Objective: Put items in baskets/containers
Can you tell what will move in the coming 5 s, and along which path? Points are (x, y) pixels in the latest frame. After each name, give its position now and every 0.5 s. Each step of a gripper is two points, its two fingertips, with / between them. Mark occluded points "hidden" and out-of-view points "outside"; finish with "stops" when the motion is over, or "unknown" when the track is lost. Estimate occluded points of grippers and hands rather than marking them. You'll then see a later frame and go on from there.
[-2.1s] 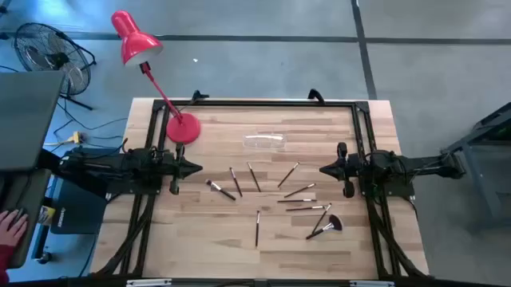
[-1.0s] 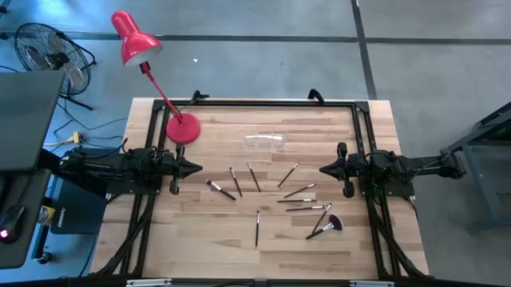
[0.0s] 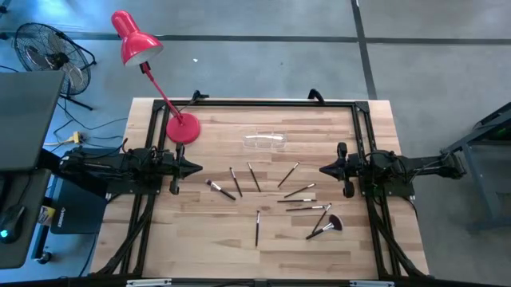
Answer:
robot's left gripper: (202, 169)/(202, 169) (202, 169)/(202, 169) (202, 169)/(202, 169) (203, 155)/(203, 155) (206, 134)/(206, 134) (228, 136)/(228, 136) (243, 158)/(243, 158) (237, 177)/(237, 177) (215, 183)/(216, 183) (213, 191)/(215, 191) (214, 191)/(223, 186)

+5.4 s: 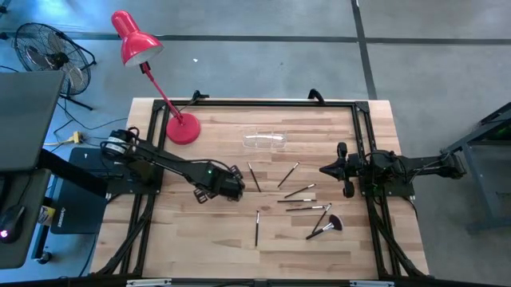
thick black makeup brush: (220, 190) (220, 190) hidden hidden hidden (243, 169) (250, 148) (260, 121) (254, 119) (244, 114) (249, 124)
robot's left gripper: (220, 187)/(229, 182) (222, 195)/(230, 189) (222, 197)/(230, 192) (224, 197)/(226, 196) (225, 196)/(227, 196) (235, 186)/(238, 186) (255, 154)/(257, 155) (257, 125)/(258, 127) (252, 124)/(253, 126) (244, 117)/(245, 118) (250, 123)/(251, 125)

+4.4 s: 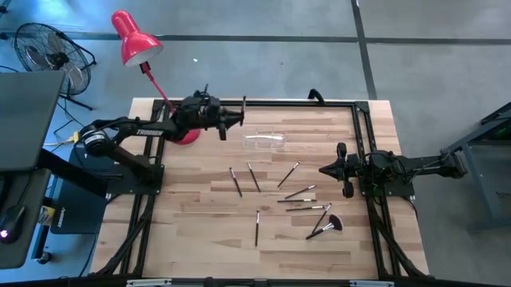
thick black makeup brush: (243, 112) (248, 123) (252, 126) (252, 131) stops
robot's left gripper: (244, 115)/(244, 116) (250, 122)/(250, 124) (255, 126)/(255, 128) (252, 128)/(253, 131) (253, 126)/(254, 129) (248, 120)/(249, 122) (244, 160)/(246, 162) (229, 187)/(233, 187) (218, 187)/(221, 188) (218, 174)/(220, 176) (217, 173)/(219, 175)
robot's right gripper: (319, 171)/(319, 171) (319, 171)/(319, 171) (319, 171)/(319, 171) (319, 171)/(319, 171) (319, 171)/(319, 171) (319, 171)/(319, 171) (319, 171)/(319, 171) (319, 171)/(319, 171) (310, 166)/(310, 166) (288, 173)/(288, 173) (257, 175)/(257, 174)

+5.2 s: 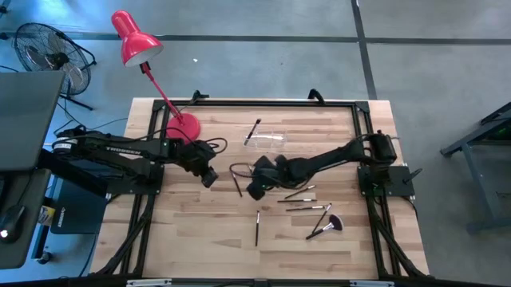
thin black makeup brush: (288, 175) (288, 175) hidden hidden hidden hidden (272, 182) stops
robot's left gripper: (217, 175)/(218, 177) (216, 176)/(217, 179) (216, 176)/(217, 178) (216, 176)/(217, 179) (218, 174)/(220, 176) (228, 169)/(229, 172) (233, 172)/(234, 174) (240, 174)/(241, 176) (251, 174)/(251, 177) (256, 170)/(256, 174) (257, 170)/(258, 174)
robot's right gripper: (258, 176)/(261, 174) (280, 173)/(288, 172) (283, 180)/(291, 180) (284, 182)/(289, 180) (282, 182)/(282, 181) (277, 180)/(277, 180) (283, 182)/(283, 182) (281, 180)/(282, 178) (279, 184)/(280, 177) (280, 186)/(280, 178) (279, 188)/(280, 182)

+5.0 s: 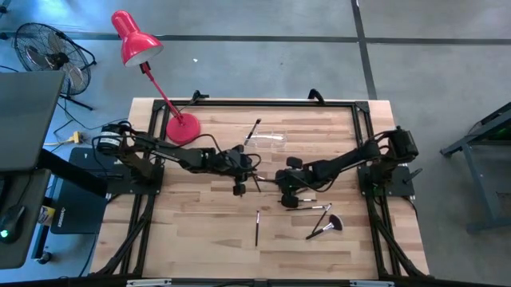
thin black makeup brush: (236, 182) (229, 180) (223, 178) (218, 177) stops
thin black makeup brush: (254, 177) (240, 183) (226, 189) (222, 189) stops
robot's left gripper: (257, 170)/(258, 174) (256, 169)/(256, 173) (254, 177)/(254, 181) (255, 179)/(254, 183) (254, 174)/(254, 180) (256, 176)/(256, 185) (257, 180)/(256, 185) (252, 184)/(252, 185) (252, 180)/(252, 180) stops

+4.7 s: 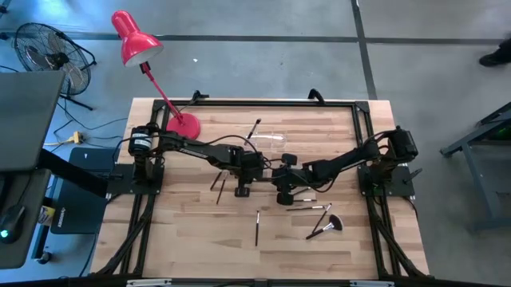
thin black makeup brush: (267, 180) (266, 180) (265, 180) (265, 181) (265, 181) (267, 180) (268, 180) (269, 179) (270, 177) (268, 171) (266, 164)
robot's left gripper: (252, 181)/(252, 181) (250, 179)/(250, 181) (248, 177)/(247, 183) (250, 178)/(249, 184) (250, 181)/(250, 181) (253, 178)/(253, 178) (255, 176)/(255, 176) (255, 175)/(255, 176) (251, 171)/(251, 177) (236, 169)/(236, 174) (223, 170)/(224, 174)
robot's right gripper: (272, 183)/(273, 175) (271, 183)/(273, 175) (271, 183)/(272, 175) (271, 183)/(272, 175) (271, 185)/(272, 177) (271, 185)/(271, 177) (271, 182)/(272, 177) (272, 180)/(272, 179) (273, 179)/(273, 178) (274, 179)/(274, 179) (270, 163)/(270, 163)

